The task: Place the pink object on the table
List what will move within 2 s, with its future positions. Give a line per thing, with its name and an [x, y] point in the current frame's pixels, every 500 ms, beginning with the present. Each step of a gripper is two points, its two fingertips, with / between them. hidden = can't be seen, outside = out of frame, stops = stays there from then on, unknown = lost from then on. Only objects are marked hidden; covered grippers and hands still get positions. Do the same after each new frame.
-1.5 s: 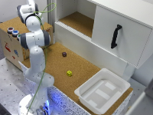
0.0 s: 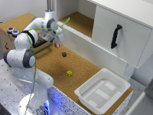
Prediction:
gripper: [57, 43]/[55, 42] [66, 54]/[64, 52] [71, 58]/[69, 56] [73, 60]/[71, 58] [74, 59]/[71, 57]

